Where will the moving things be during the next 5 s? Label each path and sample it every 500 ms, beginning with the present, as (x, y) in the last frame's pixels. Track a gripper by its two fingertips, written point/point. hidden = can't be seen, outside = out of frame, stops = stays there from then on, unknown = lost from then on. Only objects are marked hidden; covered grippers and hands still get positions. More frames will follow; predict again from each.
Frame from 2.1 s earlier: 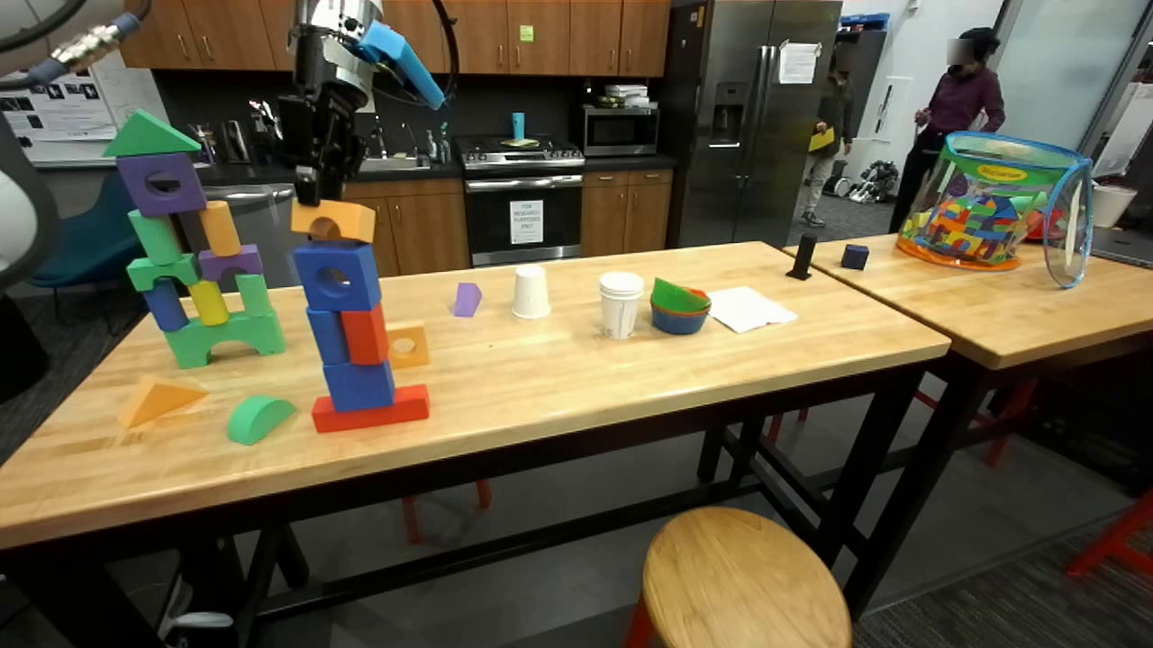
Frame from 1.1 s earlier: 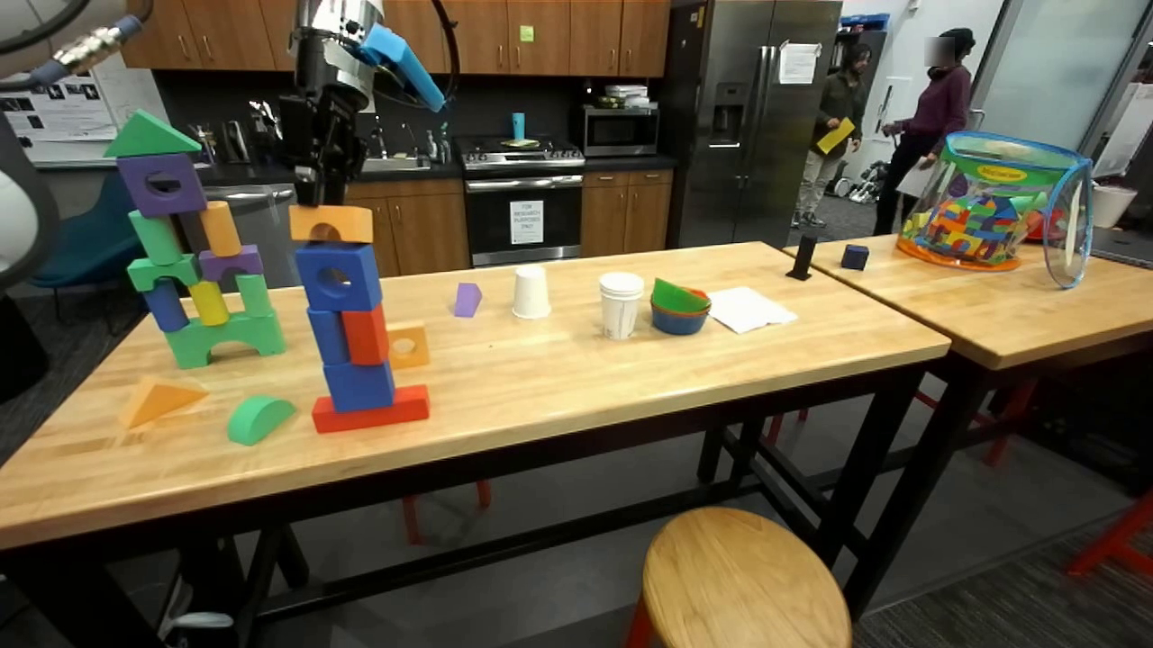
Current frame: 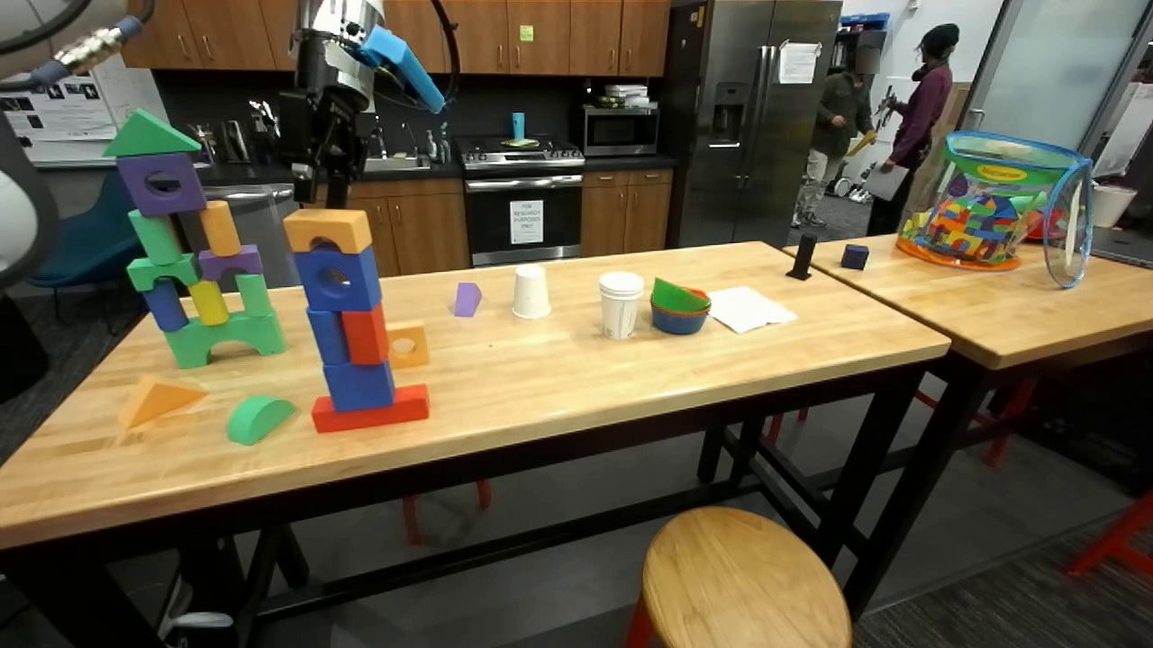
black two-finger gripper: (305, 205)/(335, 214) (299, 198)/(341, 213) (287, 169)/(338, 185) (229, 91)/(308, 115) (195, 52)/(292, 81) (180, 37)/(286, 70) (153, 27)/(272, 67) (186, 19)/(295, 69) (220, 4)/(321, 49) (261, 9)/(358, 32) (303, 14)/(395, 15)

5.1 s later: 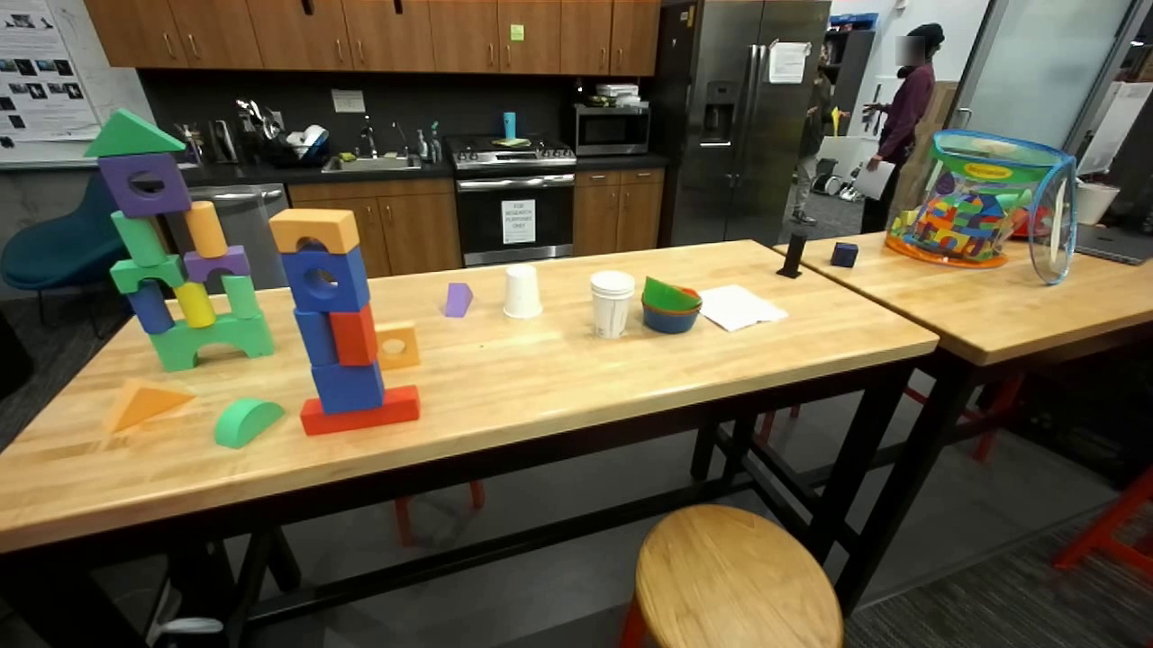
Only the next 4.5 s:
black two-finger gripper: (308, 14)/(400, 13) (295, 19)/(391, 20) (282, 24)/(381, 27) (273, 28)/(374, 32) (279, 31)/(381, 34) (294, 48)/(391, 43) (305, 73)/(397, 61) (294, 57)/(387, 49) (267, 16)/(366, 11) outside

